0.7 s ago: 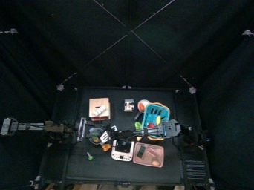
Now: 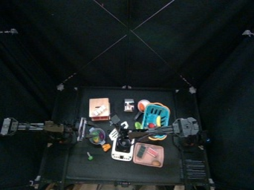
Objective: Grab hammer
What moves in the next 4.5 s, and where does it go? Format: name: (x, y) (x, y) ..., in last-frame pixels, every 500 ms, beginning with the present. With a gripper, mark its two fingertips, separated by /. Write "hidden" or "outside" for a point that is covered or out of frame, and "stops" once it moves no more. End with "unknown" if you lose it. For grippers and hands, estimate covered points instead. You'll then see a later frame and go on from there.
white slotted spatula: (118, 131) (136, 130) (154, 129) (162, 128) (162, 128) (161, 130) (161, 131) (160, 130) (159, 128) (158, 128)
right gripper: (116, 132)/(115, 129) (134, 132)/(133, 128) (152, 131)/(151, 128) (160, 130)/(159, 127) (160, 129)/(160, 126) (159, 131)/(159, 128) (158, 131)/(159, 128) (157, 130)/(158, 128) (155, 129)/(157, 126) (155, 129)/(156, 126)

